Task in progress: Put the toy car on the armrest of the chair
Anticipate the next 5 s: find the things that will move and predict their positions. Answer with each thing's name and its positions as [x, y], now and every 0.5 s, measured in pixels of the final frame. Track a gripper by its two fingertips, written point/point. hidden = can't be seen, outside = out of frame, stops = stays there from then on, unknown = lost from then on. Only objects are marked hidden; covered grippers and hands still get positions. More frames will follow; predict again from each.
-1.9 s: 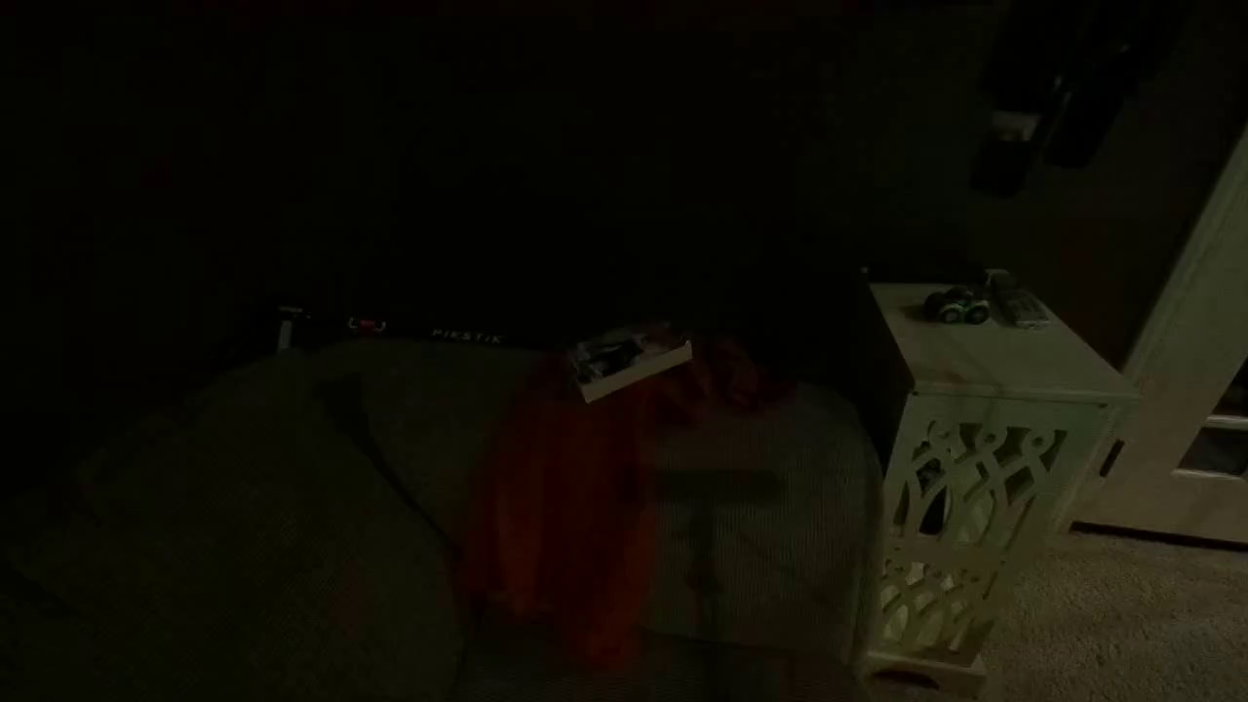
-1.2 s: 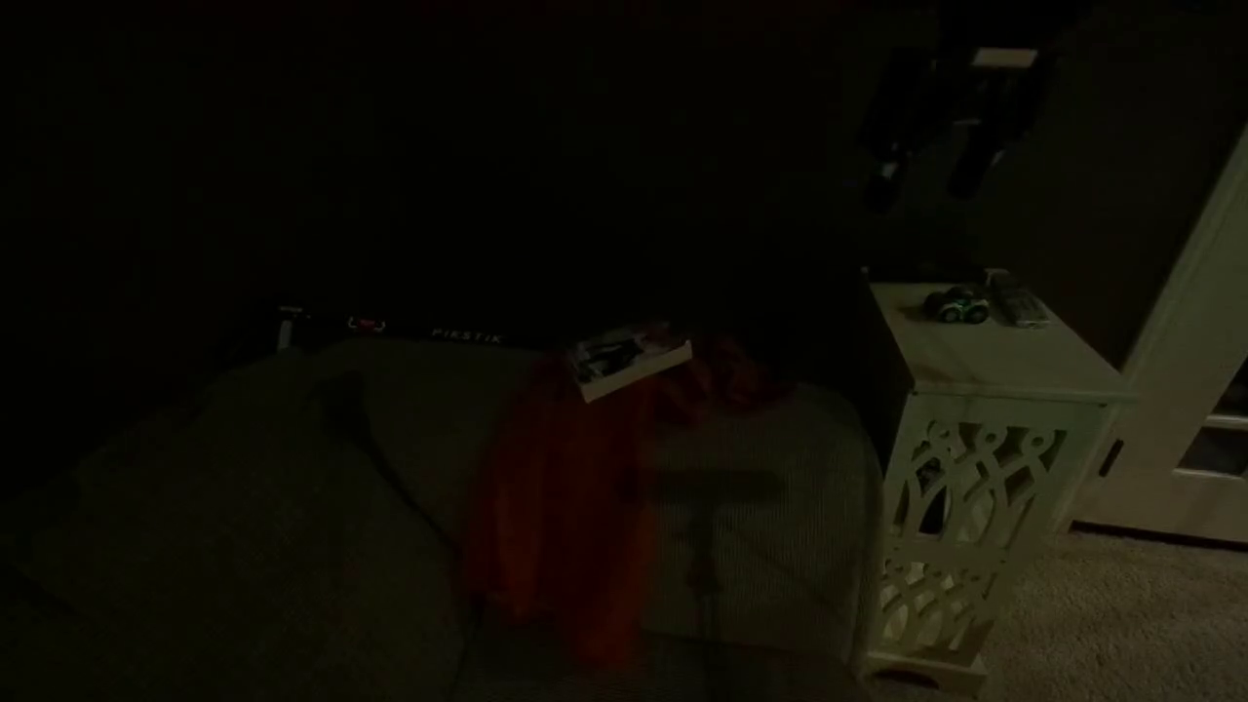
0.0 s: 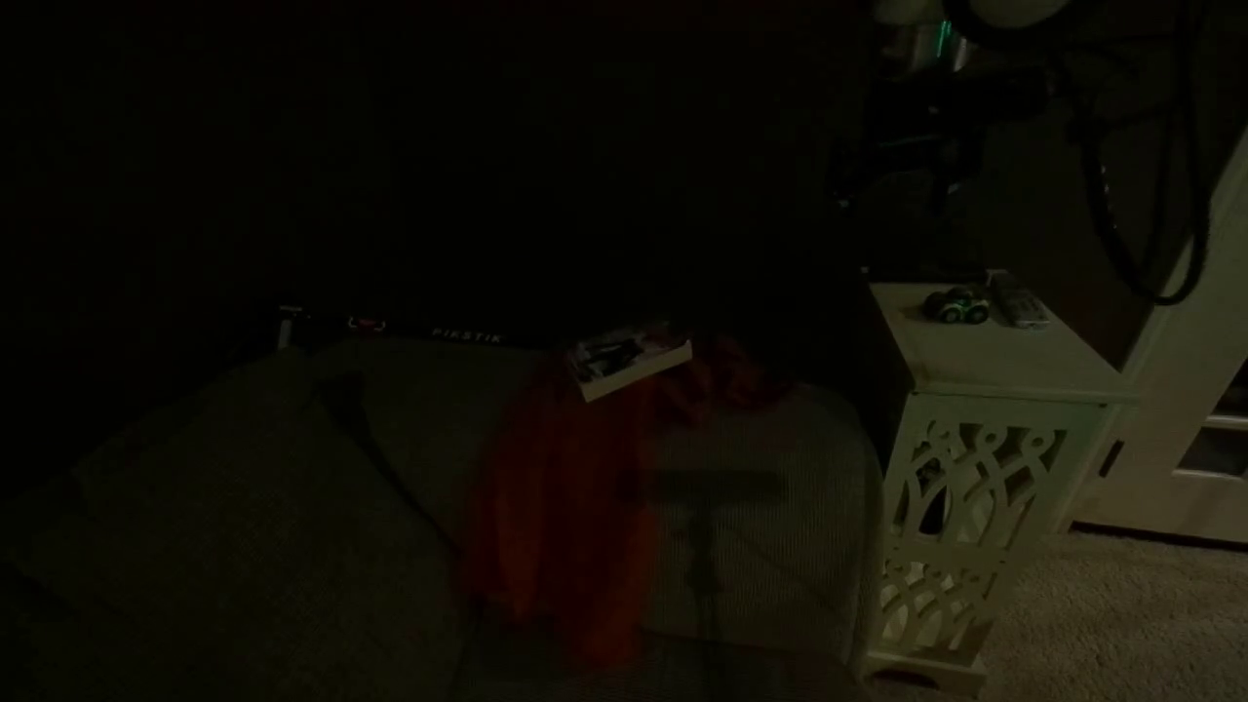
gripper: [930, 209]/[852, 220] [941, 227]/[873, 235] [977, 228]/[912, 239] [1050, 210]/[978, 238] [1043, 226]/[980, 247] [1011, 239]/[956, 251] [986, 248]/[943, 248] [952, 258]/[928, 237] [980, 286]/[955, 262] [971, 307]/[946, 283] [967, 317]/[944, 293]

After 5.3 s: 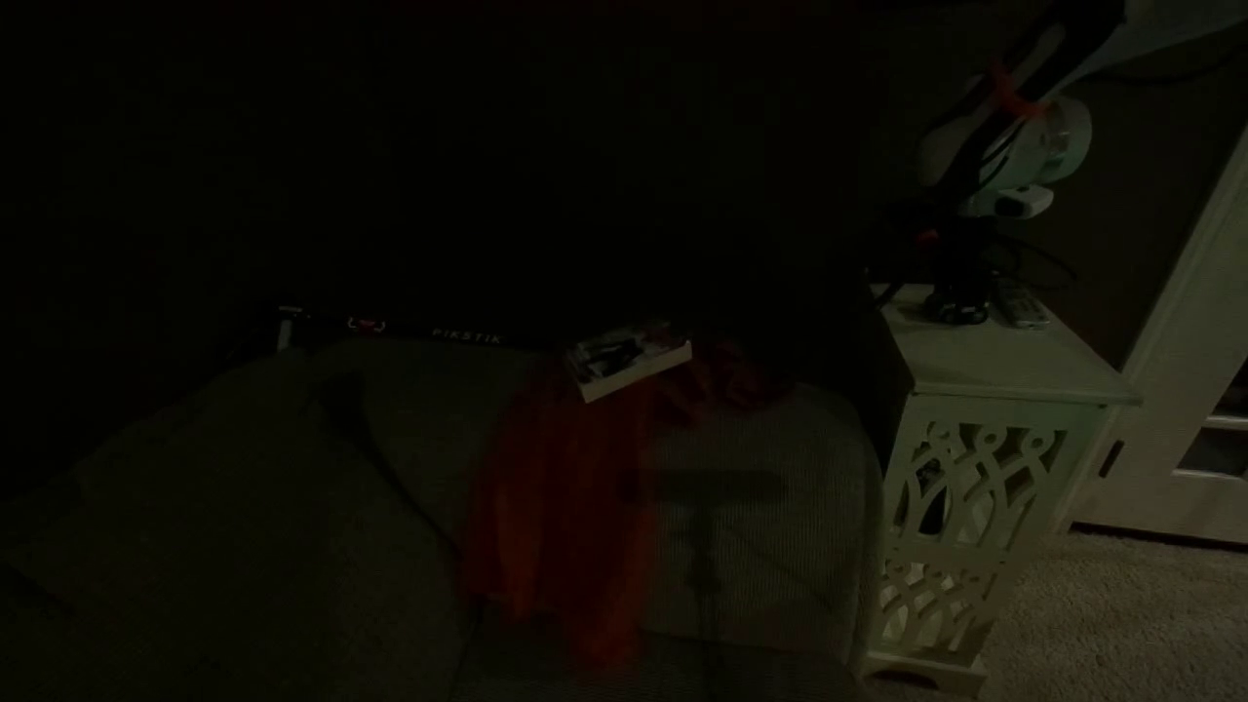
green toy car: [955, 306] [952, 307] [944, 304] [950, 292] [957, 302] [883, 314] [808, 327] [757, 338] [738, 338] [701, 320] [699, 328]
gripper: [960, 322]/[941, 299] [955, 317]/[941, 300] [954, 294]/[926, 284] [991, 276]/[940, 274] [1021, 285]/[961, 287] [986, 293]/[926, 292] [856, 301]/[800, 288] [798, 331]/[745, 315] [776, 323]/[731, 304] [722, 303]/[689, 278] [741, 284]/[716, 258]

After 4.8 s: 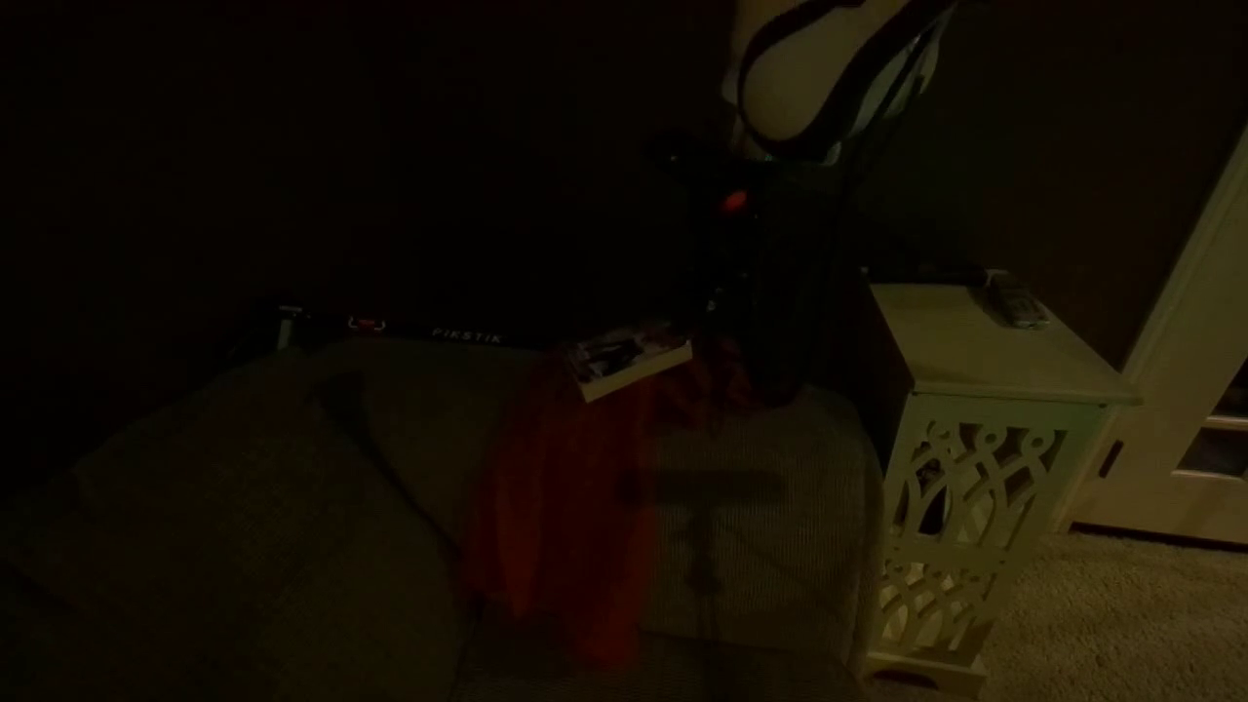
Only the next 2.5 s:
green toy car: [702, 320] [695, 340] [679, 352] [662, 364] stops
gripper: [731, 285]/[703, 259] [751, 295]/[729, 269] [757, 319]/[737, 293] [728, 344]/[711, 316] [700, 343]/[685, 312] [703, 349]/[682, 308]

